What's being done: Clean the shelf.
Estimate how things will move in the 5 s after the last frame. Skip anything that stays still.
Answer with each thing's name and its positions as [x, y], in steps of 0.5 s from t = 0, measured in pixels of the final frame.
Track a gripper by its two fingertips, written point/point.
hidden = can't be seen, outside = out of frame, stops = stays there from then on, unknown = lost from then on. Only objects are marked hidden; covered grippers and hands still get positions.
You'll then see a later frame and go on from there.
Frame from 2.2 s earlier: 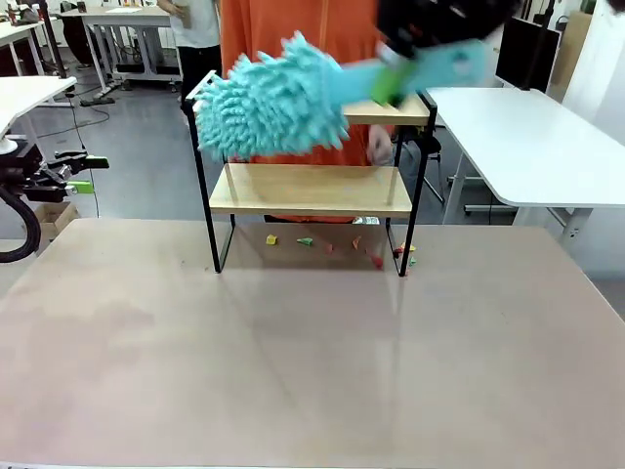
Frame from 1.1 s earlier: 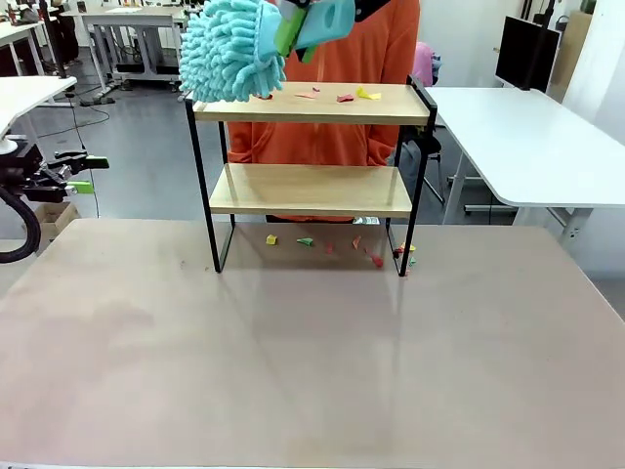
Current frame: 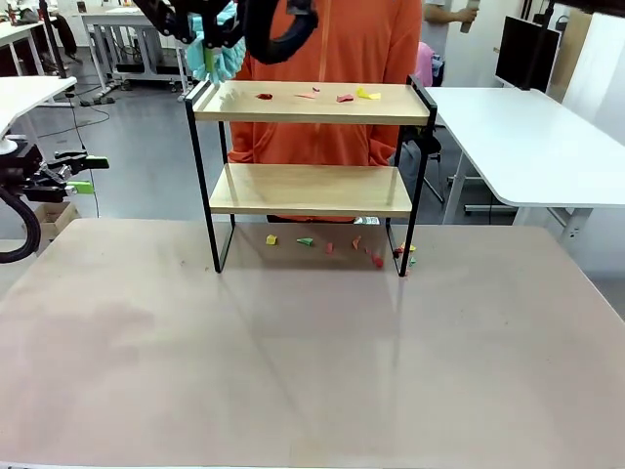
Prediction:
turquoise microfiber duster: [215, 47] [220, 76] [220, 87] [240, 89] [297, 91] [365, 91] [415, 88] [416, 80] [395, 50] [329, 90] [355, 224]
dark red paper scrap: [264, 96] [264, 96] [264, 96] [274, 96] hidden hidden [434, 156] hidden hidden hidden hidden
pink paper scrap: [305, 96] [305, 96] [305, 96] hidden hidden hidden [448, 203] [464, 290] stops
pink paper scrap: [345, 98] [345, 98] [345, 98] [345, 98] hidden hidden hidden [425, 278] stops
yellow paper scrap: [367, 94] [367, 94] [367, 94] [367, 94] [373, 94] [394, 128] [422, 206] [404, 258] stops
robot's right gripper: [210, 67]/[200, 64] [212, 87]/[202, 86] [213, 105]/[204, 103] [225, 108]/[216, 107] [296, 114]/[287, 112] [373, 132]/[364, 131] [444, 124]/[435, 122] [438, 127]/[429, 125] [431, 73]/[422, 72] [379, 111]/[371, 110] [460, 220]/[458, 223]

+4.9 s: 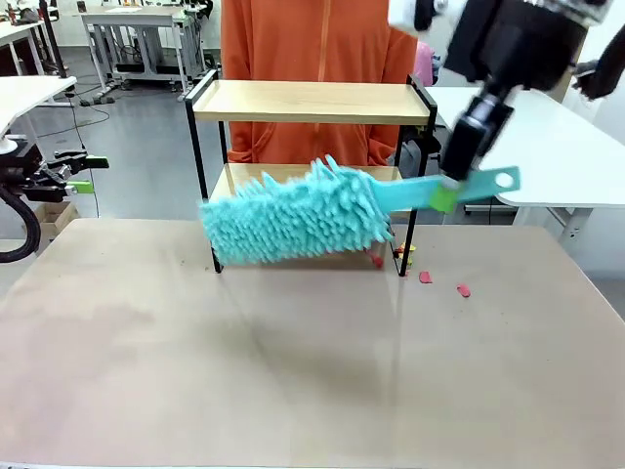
turquoise microfiber duster: [337, 210] [425, 281] [434, 293] [442, 306] [451, 318] [451, 318] [451, 318] [422, 301] [386, 280] [317, 249] [304, 250]
robot's right gripper: [439, 206]/[436, 208] [529, 274]/[528, 278] [567, 319]/[566, 324] [564, 318]/[563, 322] [564, 318]/[563, 322] [564, 318]/[563, 322] [564, 318]/[563, 322] [564, 318]/[563, 322] [506, 290]/[504, 295] [388, 269]/[381, 271] [343, 275]/[336, 276]

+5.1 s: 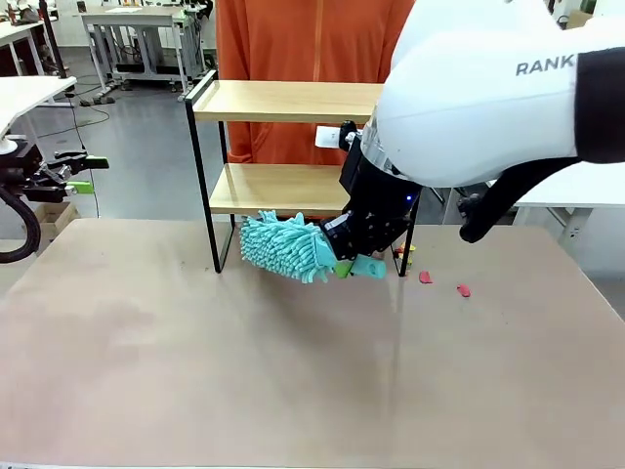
turquoise microfiber duster: [301, 250] [286, 252] [272, 254] [262, 251] [253, 248] [247, 247] [253, 252] [259, 256] [292, 261] [342, 265] [380, 269]
robot's right gripper: [346, 273]/[339, 275] [336, 277]/[329, 278] [292, 285]/[285, 286] [263, 281]/[256, 282] [253, 267]/[247, 267] [244, 276]/[237, 275] [239, 289]/[233, 288] [249, 288]/[243, 287] [307, 295]/[300, 293] [372, 312]/[365, 311] [395, 310]/[388, 309]

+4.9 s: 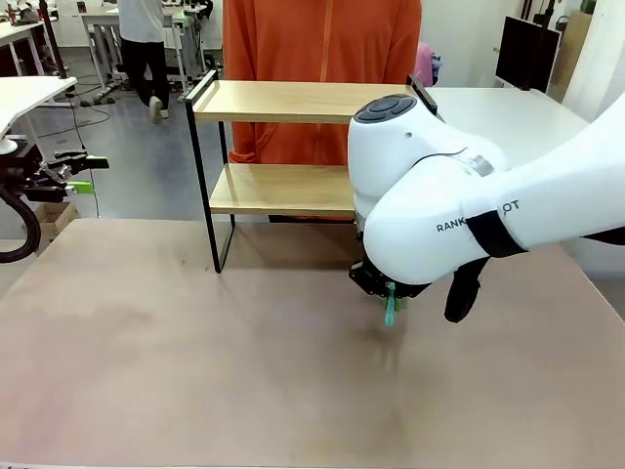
turquoise microfiber duster: [383, 269] [370, 268] [358, 268] [385, 281] [422, 298] [459, 315] [457, 315] [457, 316] [456, 284] [449, 230] [400, 220]
robot's left gripper: [95, 189]/[109, 164] [95, 189]/[109, 164] [95, 189]/[109, 164] [95, 189]/[109, 164] [95, 189]/[109, 164] [95, 189]/[109, 164] [95, 189]/[109, 164] [95, 189]/[109, 164] [109, 188]/[126, 162] [119, 212]/[140, 180] [113, 228]/[136, 193]
robot's right gripper: [394, 308]/[387, 307] [386, 303]/[379, 302] [380, 303]/[372, 302] [409, 309]/[402, 311] [512, 328]/[508, 332] [564, 333]/[561, 338] [561, 334]/[557, 339] [561, 334]/[557, 339] [564, 305]/[561, 310] [564, 231]/[565, 236] [515, 213]/[517, 218]

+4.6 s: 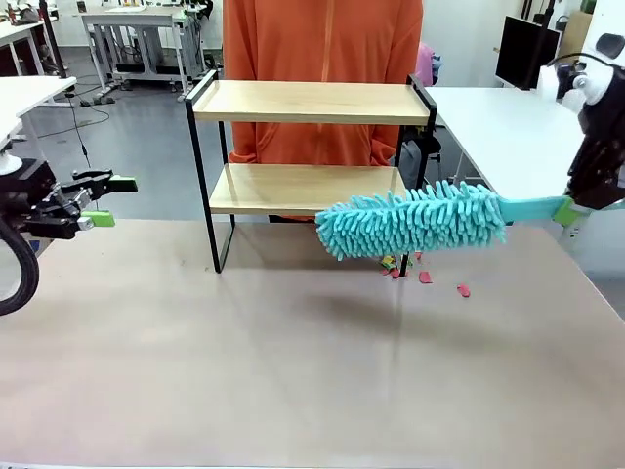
turquoise microfiber duster: [447, 217] [389, 221] [376, 224] stops
robot's left gripper: [117, 218]/[138, 184] [117, 229]/[139, 193] [144, 236]/[162, 203] [144, 234]/[162, 202] [211, 244]/[222, 214] [247, 240]/[253, 212] [275, 244]/[279, 216] [293, 247]/[297, 220] [312, 239]/[313, 230] [313, 237]/[313, 236] [312, 241]/[313, 236]
robot's right gripper: [560, 221]/[560, 226] [502, 217]/[504, 222] [483, 228]/[486, 232] stops

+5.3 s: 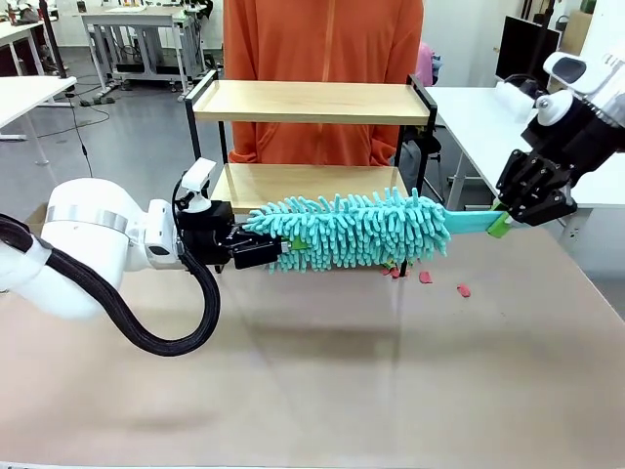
turquoise microfiber duster: [375, 229] [375, 231] [375, 231] [375, 231] [325, 156] [274, 81] [192, 50] [90, 48] [52, 79] [79, 143] [91, 163]
robot's left gripper: [312, 242]/[313, 237] [312, 244]/[313, 239] [312, 244]/[314, 239] [312, 244]/[314, 239] [302, 199]/[302, 194] [248, 93]/[246, 87] [133, 47]/[126, 45] [29, 51]/[19, 51] [26, 94]/[16, 95] [65, 159]/[58, 160] [77, 175]/[70, 176]
robot's right gripper: [483, 215]/[499, 242] [500, 175]/[512, 200] [600, 96]/[601, 129] outside outside stops

